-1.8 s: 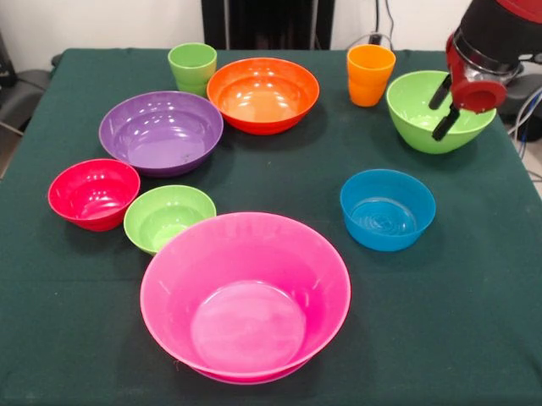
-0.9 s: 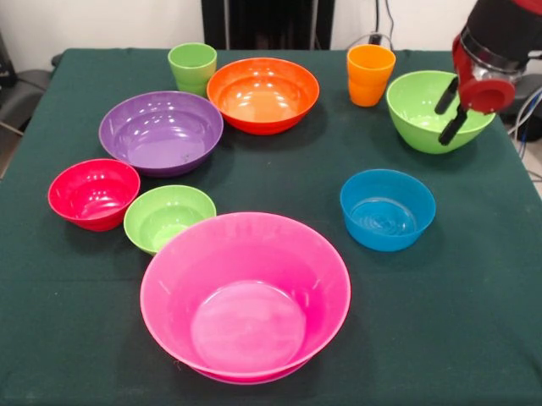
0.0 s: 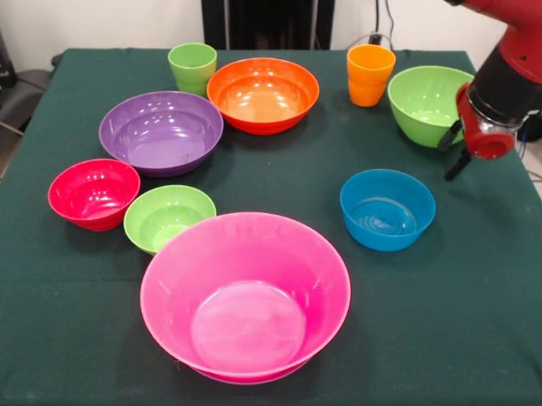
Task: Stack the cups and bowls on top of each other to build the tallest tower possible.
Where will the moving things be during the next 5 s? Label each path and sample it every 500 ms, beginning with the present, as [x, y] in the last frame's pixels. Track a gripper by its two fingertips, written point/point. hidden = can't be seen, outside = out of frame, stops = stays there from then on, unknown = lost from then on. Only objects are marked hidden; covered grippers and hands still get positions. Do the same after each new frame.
robot gripper: [441, 149]/[448, 178] [473, 140]/[484, 170] outside outside [494, 98]/[506, 123] [480, 101]/[490, 125] [460, 105]/[465, 129] [430, 106]/[432, 131] [424, 113]/[426, 137] [434, 116]/[437, 141] [439, 119]/[443, 143]

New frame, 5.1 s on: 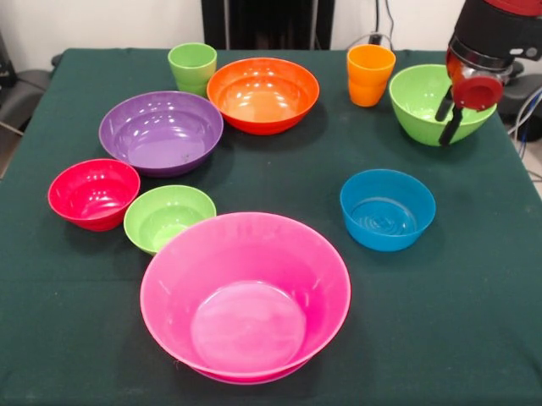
large green bowl: [443, 104] [442, 103] [441, 100] [441, 98] [441, 97] [441, 97] [442, 95] [448, 92] stops
robot gripper: [440, 119]/[444, 144] [435, 133]/[441, 156] [431, 134]/[438, 157] [441, 121]/[449, 143] [453, 111]/[462, 132] [454, 103]/[463, 124] [443, 94]/[450, 116] [434, 102]/[441, 123] [434, 100]/[442, 120] [447, 81]/[455, 100] [452, 72]/[460, 91]

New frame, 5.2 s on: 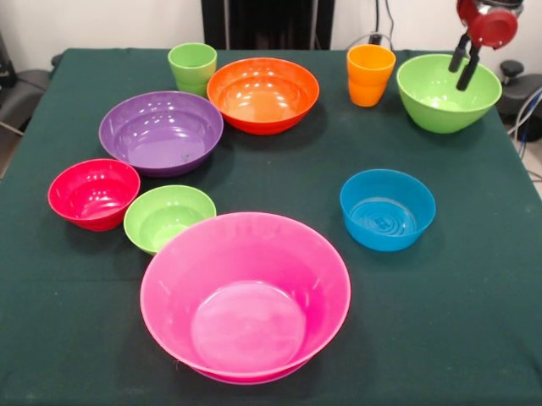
robot gripper: [452, 70]/[461, 89] [438, 79]/[445, 99] [422, 89]/[429, 108] [419, 96]/[426, 115] [421, 90]/[428, 112] [420, 74]/[430, 98] [369, 86]/[392, 109] [370, 103]/[403, 121] [413, 122]/[451, 131] [420, 126]/[462, 133] [397, 107]/[435, 122]

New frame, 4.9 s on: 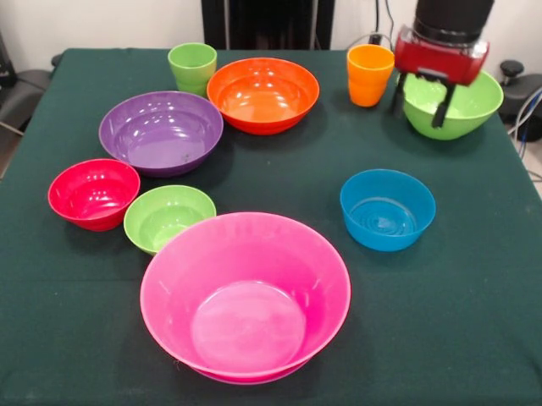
robot gripper: [395, 114]/[436, 126] [407, 91]/[428, 115] [414, 116]/[415, 144] [396, 142]/[393, 172] [427, 109]/[426, 139] [445, 90]/[443, 120] [451, 97]/[448, 127] [472, 113]/[471, 141] [472, 110]/[470, 138] [459, 95]/[455, 122] [448, 87]/[443, 114]

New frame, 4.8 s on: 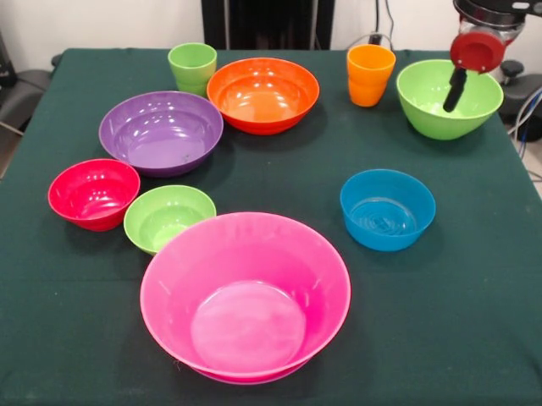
robot gripper: [452, 84]/[447, 110] [443, 93]/[437, 119] [436, 100]/[430, 126] [430, 111]/[425, 136] [425, 128]/[421, 152] [425, 134]/[421, 158] [440, 128]/[438, 152] [456, 119]/[454, 143] [456, 112]/[453, 135] [450, 105]/[445, 128] [450, 106]/[447, 128]

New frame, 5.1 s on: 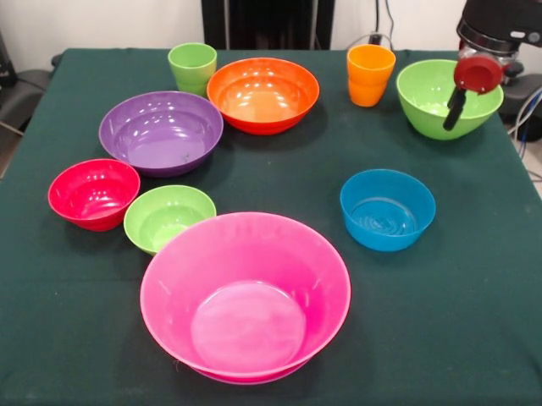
robot gripper: [451, 107]/[447, 129] [453, 119]/[451, 139] [455, 118]/[452, 138] [456, 116]/[454, 136] [459, 111]/[456, 131] [463, 104]/[461, 123] [469, 98]/[467, 117] [467, 95]/[465, 115] [466, 95]/[463, 115] [460, 99]/[458, 118] [453, 102]/[450, 121]

